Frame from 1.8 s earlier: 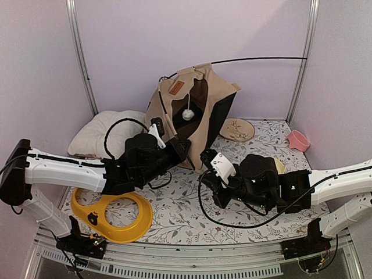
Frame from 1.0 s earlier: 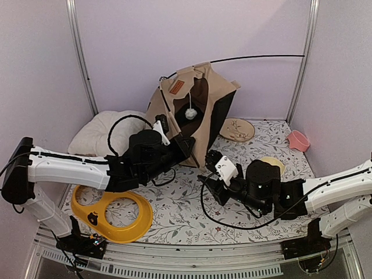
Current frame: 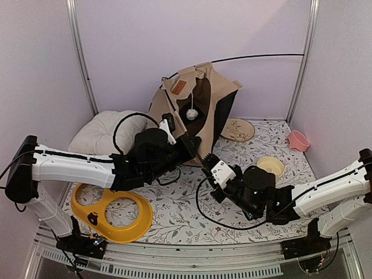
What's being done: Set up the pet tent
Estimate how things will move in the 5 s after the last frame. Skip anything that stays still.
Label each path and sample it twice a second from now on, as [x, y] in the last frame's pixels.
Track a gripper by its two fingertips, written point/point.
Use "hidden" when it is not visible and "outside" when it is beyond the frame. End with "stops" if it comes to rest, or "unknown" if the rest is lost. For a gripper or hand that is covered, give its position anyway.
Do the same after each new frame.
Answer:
beige pet tent with black poles: [191, 115] [192, 115] [193, 114] [193, 114] [192, 118] [191, 122] [186, 117] [176, 112] [173, 105] [176, 92] [160, 93]
robot's left gripper: [199, 140]/[199, 140] [199, 141]/[199, 141] [201, 139]/[201, 139] [201, 142]/[202, 142] [203, 135]/[204, 135] [204, 157]/[204, 157] [164, 146]/[164, 147] [141, 136]/[141, 137] [130, 125]/[130, 125] [139, 96]/[140, 96] [140, 100]/[140, 100]
robot's right gripper: [202, 170]/[206, 166] [205, 167]/[205, 167] [204, 165]/[204, 165] [204, 168]/[204, 168] [210, 155]/[210, 155] [213, 133]/[224, 125] [255, 98]/[270, 93] [265, 125]/[279, 121] [268, 137]/[282, 133] [269, 123]/[285, 121] [271, 118]/[286, 115]

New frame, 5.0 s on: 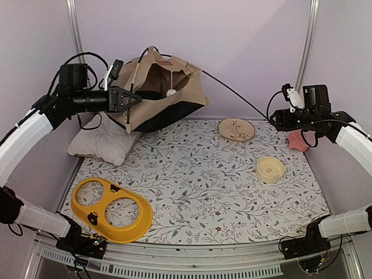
beige pet tent with black poles: [159, 92] [166, 96] [185, 109] [201, 125] [196, 124] [196, 124] [193, 122] [190, 120] stops
robot's left gripper: [140, 99]/[140, 99] [136, 113]/[136, 114] [138, 123]/[138, 123] [132, 107]/[134, 111] [151, 121]/[157, 126] [180, 172]/[186, 172] [160, 163]/[167, 162] [147, 160]/[154, 159] [162, 163]/[169, 163] [177, 145]/[184, 145] [204, 163]/[212, 165]
robot's right gripper: [271, 118]/[286, 116] [269, 110]/[284, 105] [270, 109]/[282, 105] [262, 131]/[272, 128] [255, 136]/[266, 134] [251, 138]/[256, 137] [226, 161]/[231, 159] [223, 174]/[232, 171] [245, 183]/[255, 181] [255, 179]/[262, 177] [254, 179]/[260, 177]

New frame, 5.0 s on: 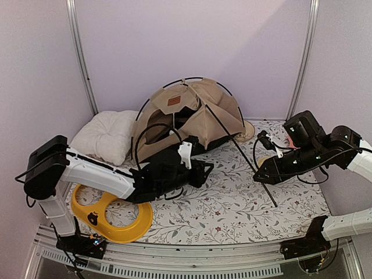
beige pet tent with black poles: [188, 119] [188, 119] [188, 119] [188, 119] [188, 119] [187, 120] [187, 120] [187, 120] [182, 118] [176, 116] [177, 113]
robot's left gripper: [204, 162]/[212, 164] [201, 153]/[208, 156] [203, 146]/[209, 149] [204, 148]/[210, 150] [205, 148]/[205, 148] [202, 153]/[202, 153] [202, 153]/[202, 153] [202, 153]/[202, 153] [196, 152]/[196, 152] [188, 173]/[188, 173] [183, 180]/[183, 180]
robot's right gripper: [254, 179]/[260, 177] [253, 178]/[259, 176] [253, 177]/[259, 176] [253, 177]/[259, 175] [252, 178]/[258, 176] [255, 187]/[262, 184] [260, 202]/[266, 200] [259, 203]/[259, 203] [239, 188]/[240, 188] [202, 162]/[203, 162] [185, 145]/[185, 145]

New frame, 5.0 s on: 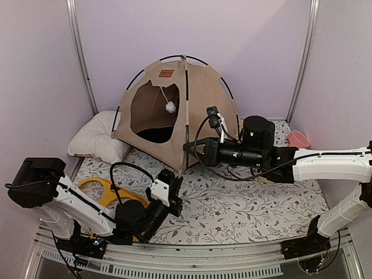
beige pet tent with black poles: [177, 113] [178, 114] [178, 114] [178, 114] [179, 115] [179, 114] [180, 113] [181, 112] [181, 114] [181, 123] [181, 133]
robot's left gripper: [182, 179]/[182, 179] [185, 182]/[185, 182] [184, 181]/[184, 182] [182, 182]/[183, 182] [181, 183]/[181, 183] [181, 181]/[181, 181] [183, 177]/[183, 177] [184, 174]/[184, 174] [185, 177]/[185, 177] [184, 174]/[191, 179] [159, 155]/[175, 159]
robot's right gripper: [186, 145]/[186, 145] [182, 144]/[183, 144] [184, 144]/[184, 144] [183, 144]/[183, 144] [183, 146]/[184, 146] [183, 145]/[183, 145] [184, 146]/[184, 146] [185, 146]/[186, 146] [187, 151]/[187, 151] [190, 160]/[192, 159] [198, 167]/[208, 166]

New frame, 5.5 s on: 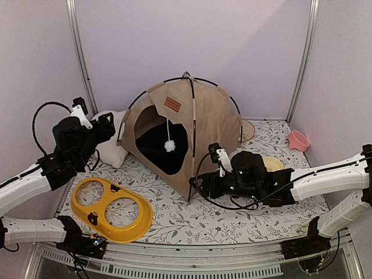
beige pet tent with black poles: [181, 134] [181, 130] [181, 128] [182, 130] [193, 147] [189, 148] [183, 140] [185, 139] [188, 138] stops
white and peach cushion: [109, 137] [109, 137] [109, 137] [109, 137] [109, 137] [109, 137] [109, 137] [108, 137] [107, 137] [106, 137] [107, 128]
robot's left gripper: [98, 122]/[113, 115] [97, 116]/[110, 108] [105, 123]/[117, 116] [117, 111]/[125, 105] [139, 129]/[147, 125] [136, 139]/[144, 136] [135, 140]/[144, 135] [158, 124]/[167, 121] [141, 111]/[154, 106] [101, 131]/[115, 124] [115, 133]/[117, 132]
robot's right gripper: [190, 181]/[203, 178] [205, 172]/[218, 172] [243, 155]/[254, 160] [238, 149]/[252, 153] [242, 142]/[256, 149] [211, 129]/[224, 132] [202, 124]/[214, 126] [230, 124]/[243, 128] [240, 109]/[256, 113] [252, 109]/[268, 112] [261, 116]/[276, 119]

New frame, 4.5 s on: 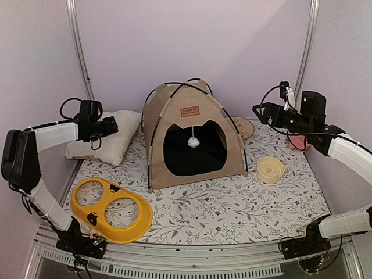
white and peach cushion: [106, 137] [107, 128] [108, 119] [130, 112] [187, 149] [208, 168] [201, 174] [191, 174] [189, 173] [195, 171] [206, 188]
robot's left gripper: [102, 132]/[117, 126] [115, 132]/[115, 132] [100, 98]/[100, 98] [112, 45]/[112, 45] [215, 103]/[215, 103] [184, 164]/[184, 164] [174, 137]/[184, 133] [145, 154]/[155, 155] [143, 206]/[157, 208] [175, 198]/[175, 198] [199, 198]/[199, 198]
robot's right gripper: [253, 109]/[269, 112] [261, 116]/[276, 119] [257, 117]/[271, 120] [250, 111]/[263, 111] [275, 102]/[290, 103] [257, 155]/[272, 153] [239, 166]/[252, 159] [219, 167]/[231, 155] [209, 155]/[219, 146] [212, 148]/[212, 148] [205, 190]/[207, 189]

